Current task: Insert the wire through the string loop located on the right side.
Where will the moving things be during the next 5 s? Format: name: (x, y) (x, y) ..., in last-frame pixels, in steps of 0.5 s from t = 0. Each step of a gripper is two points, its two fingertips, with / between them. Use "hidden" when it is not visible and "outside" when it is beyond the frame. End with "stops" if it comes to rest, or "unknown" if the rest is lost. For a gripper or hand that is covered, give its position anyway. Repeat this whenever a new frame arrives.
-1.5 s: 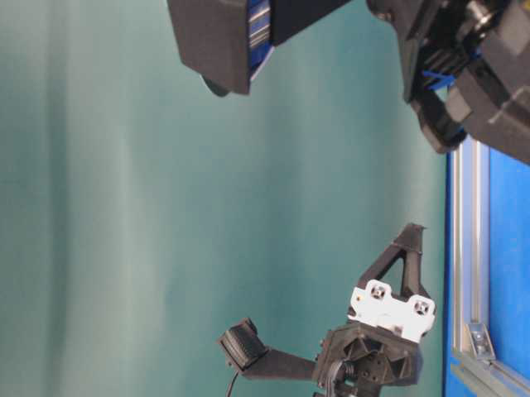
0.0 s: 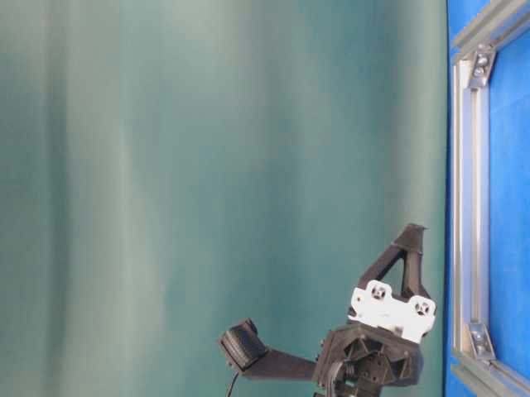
left gripper: (419, 225)/(419, 225) (420, 226)/(420, 226) (421, 226)/(421, 226) (422, 227)/(422, 227) (422, 227)/(422, 227) (422, 227)/(422, 227) (422, 227)/(422, 227) (422, 226)/(422, 226) (424, 225)/(424, 225) (427, 224)/(427, 224) (486, 214)/(485, 213)

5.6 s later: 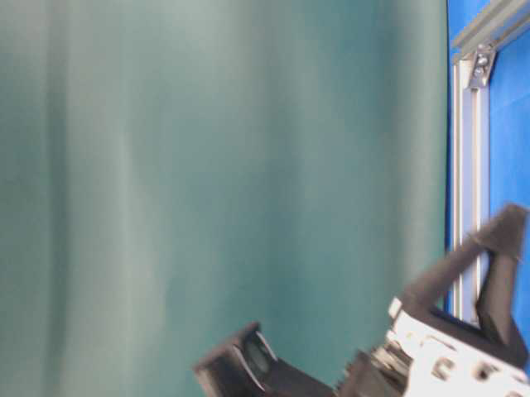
left gripper: (520, 207)/(518, 206) (477, 76)/(475, 75) (472, 16)/(468, 19) (477, 8)/(464, 25) outside outside outside outside outside outside outside

